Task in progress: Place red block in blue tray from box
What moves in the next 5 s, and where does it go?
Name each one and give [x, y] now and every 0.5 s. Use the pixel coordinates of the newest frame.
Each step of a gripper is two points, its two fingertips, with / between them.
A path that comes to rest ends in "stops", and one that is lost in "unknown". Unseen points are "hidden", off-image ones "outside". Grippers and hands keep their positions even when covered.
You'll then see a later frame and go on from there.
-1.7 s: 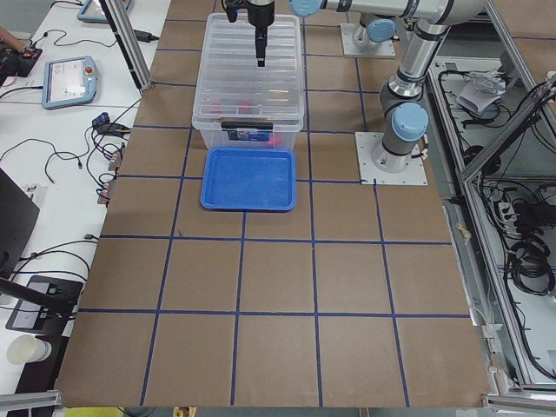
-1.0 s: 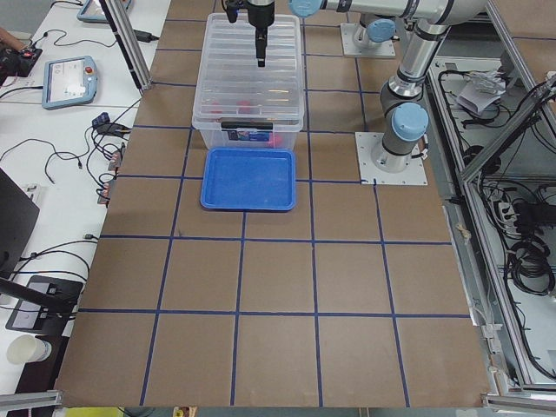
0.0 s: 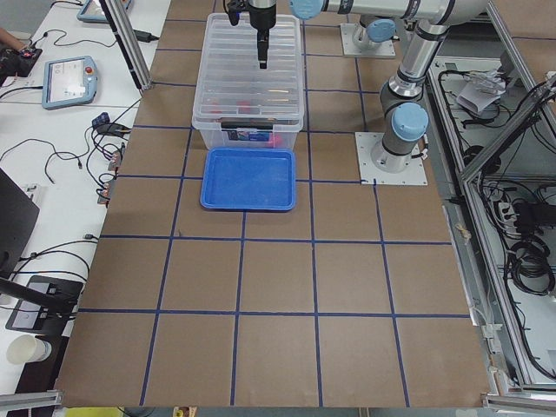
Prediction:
clear plastic box lid: [249, 67] [249, 67] [249, 67] [251, 61] [251, 54] [252, 45] [253, 37] stops
robot's left gripper: [263, 69]/[264, 53] [263, 69]/[264, 53] [264, 68]/[265, 52] [263, 69]/[264, 52] [258, 72]/[259, 55] [259, 78]/[260, 61] [257, 92]/[256, 75] [253, 103]/[249, 86] [253, 116]/[248, 100] [255, 127]/[248, 111] [257, 133]/[250, 118]
robot's right gripper: [262, 6]/outside [254, 18]/[254, 7] [253, 20]/[254, 9] [255, 18]/[254, 5] [257, 11]/outside [258, 3]/outside outside outside outside outside outside

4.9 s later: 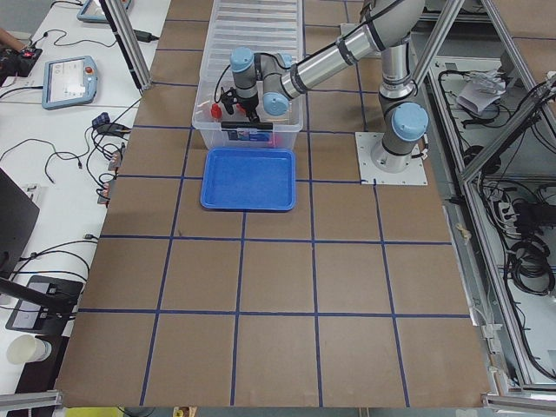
clear plastic box lid: [253, 36] [253, 36] [253, 36] [253, 36] [253, 36] [253, 36] [253, 36] [253, 36] [252, 37] [250, 47] [249, 57]
red block: hidden hidden hidden [234, 104] [233, 104] [236, 134] [238, 156] [240, 169] [242, 180] stops
robot's left gripper: [257, 132]/[250, 117] [257, 135]/[252, 125] [247, 127]/[245, 121] [240, 108]/[239, 102] [239, 109]/[240, 102] [239, 139]/[242, 132] [242, 168]/[245, 160] [244, 181]/[246, 173] [240, 184]/[243, 168] [235, 158]/[239, 138] [244, 107]/[245, 89]
robot's right gripper: outside outside outside outside outside outside outside outside outside [264, 4]/outside [261, 12]/[260, 1]

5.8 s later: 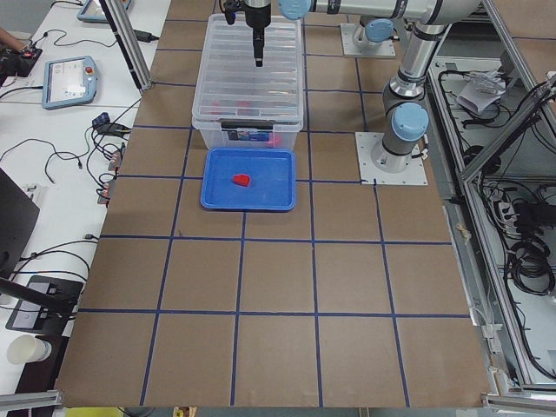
robot's right gripper: [258, 7]/outside outside outside outside stops

